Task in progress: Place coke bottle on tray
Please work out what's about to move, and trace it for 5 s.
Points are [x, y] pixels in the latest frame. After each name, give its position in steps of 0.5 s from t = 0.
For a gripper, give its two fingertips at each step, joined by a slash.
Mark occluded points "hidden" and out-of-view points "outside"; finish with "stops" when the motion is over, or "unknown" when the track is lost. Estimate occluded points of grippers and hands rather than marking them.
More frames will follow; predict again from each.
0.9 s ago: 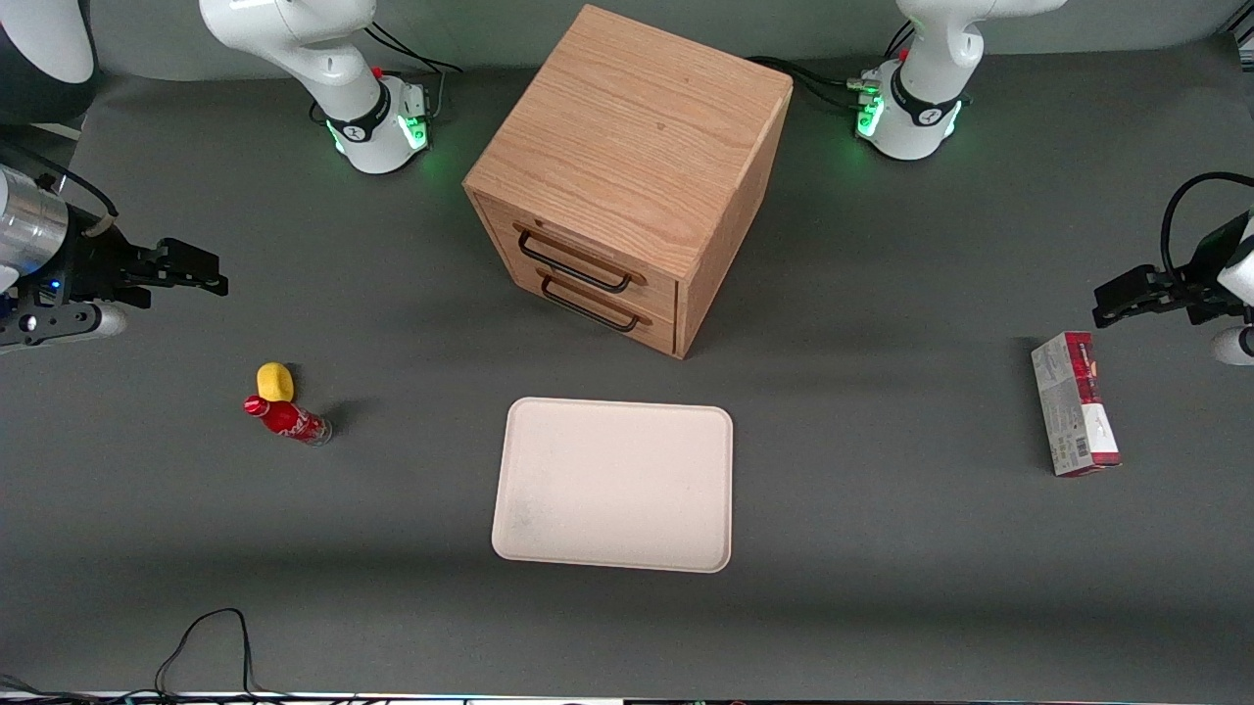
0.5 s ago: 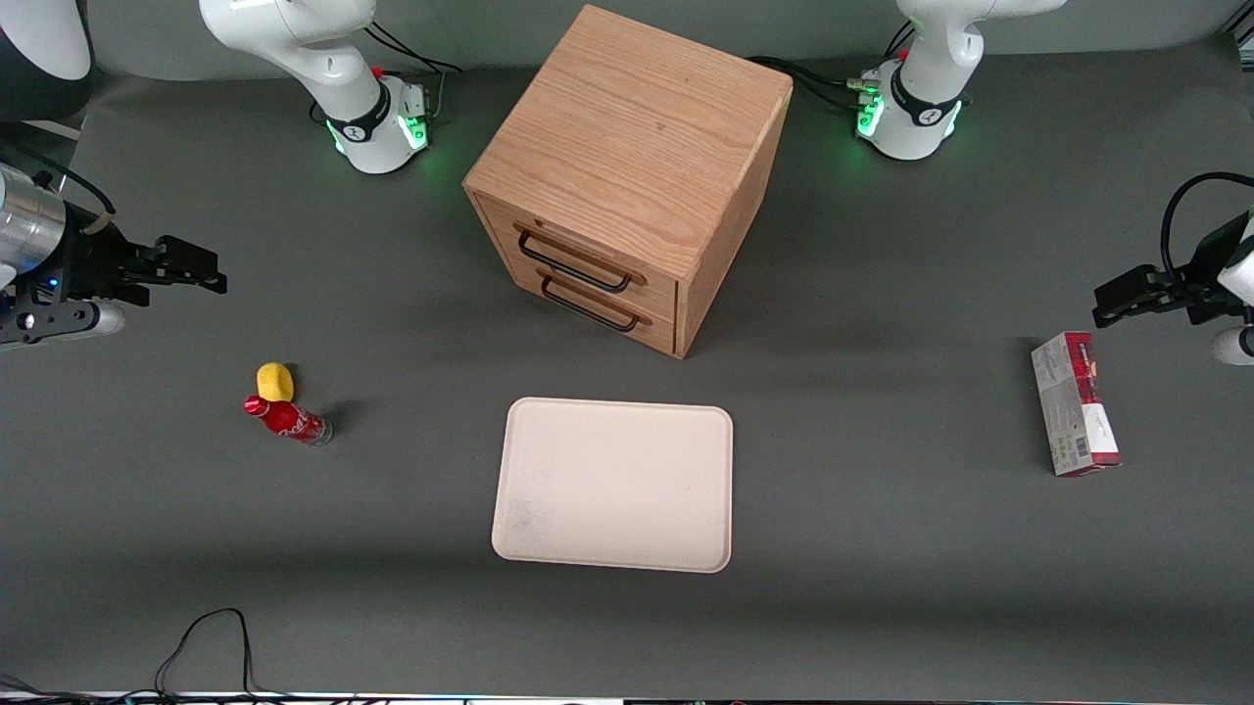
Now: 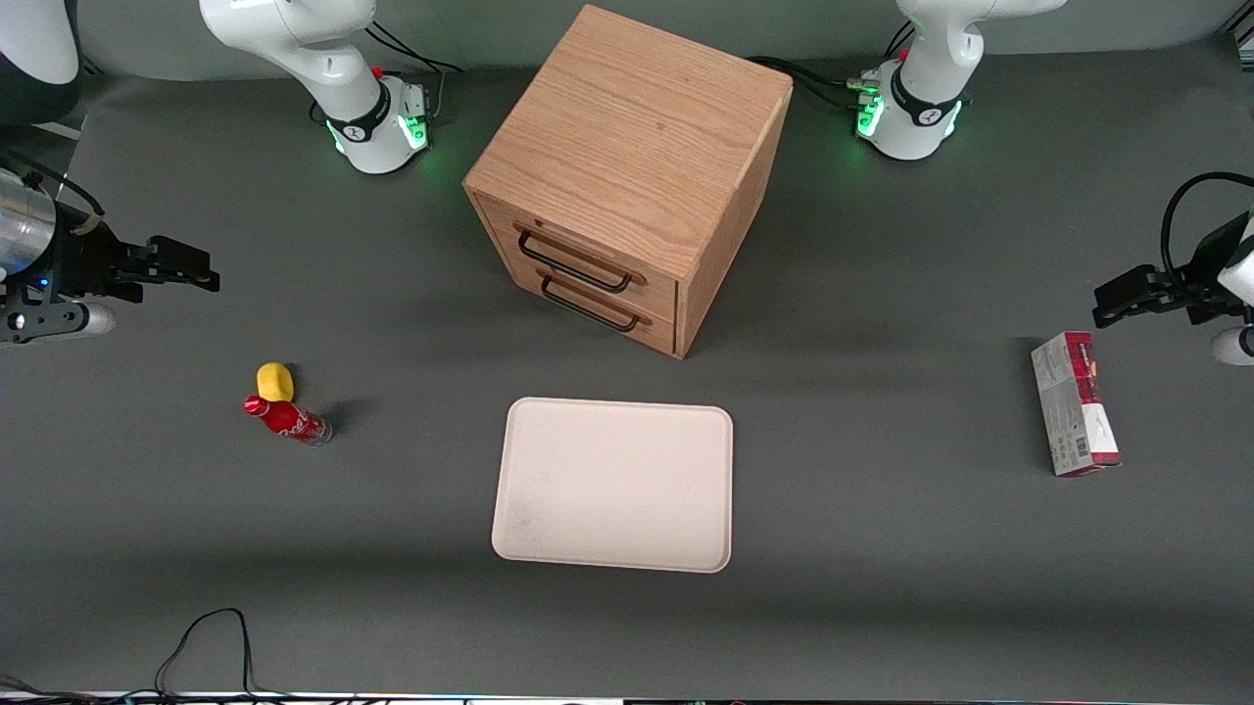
red coke bottle: [290, 421] [290, 421] [290, 421] [290, 421] [290, 421] [290, 421] [290, 421] [290, 421] [286, 415] [259, 383] [228, 362]
gripper: [145, 294]/[215, 284] [81, 312]/[151, 304] [76, 338]/[146, 330] [137, 371]/[200, 363] [220, 399]/[276, 392] [224, 404]/[280, 397] [232, 411]/[287, 403] [246, 413]/[280, 408] [254, 413]/[273, 410] [208, 376]/[229, 373] [154, 345]/[178, 343]

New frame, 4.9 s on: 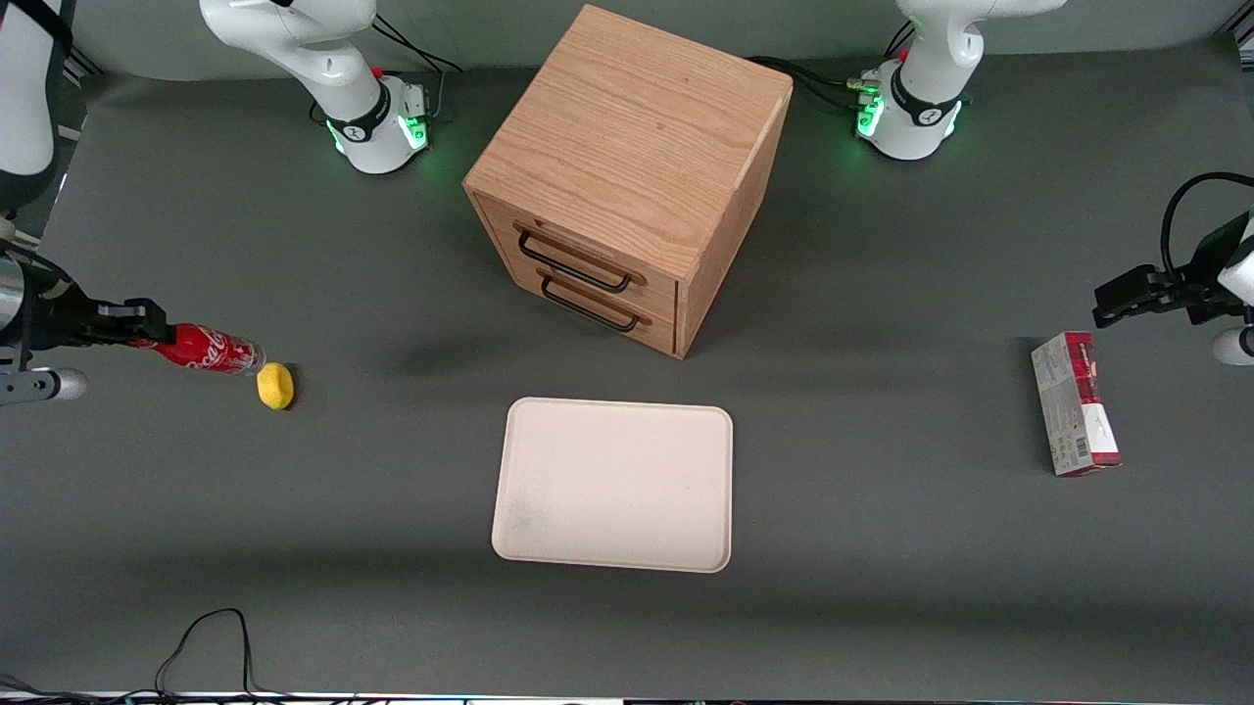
red coke bottle: [206, 349] [345, 429] [423, 475] [467, 502] [504, 525] stops
gripper: [149, 340]/[173, 337] [279, 411]/[302, 414] [437, 492]/[456, 501] [478, 501]/[496, 510] [493, 500]/[511, 509] [481, 501]/[517, 516] [471, 496]/[527, 520] [471, 496]/[527, 520] [471, 496]/[526, 520] [422, 471]/[482, 493] [256, 392]/[326, 395]

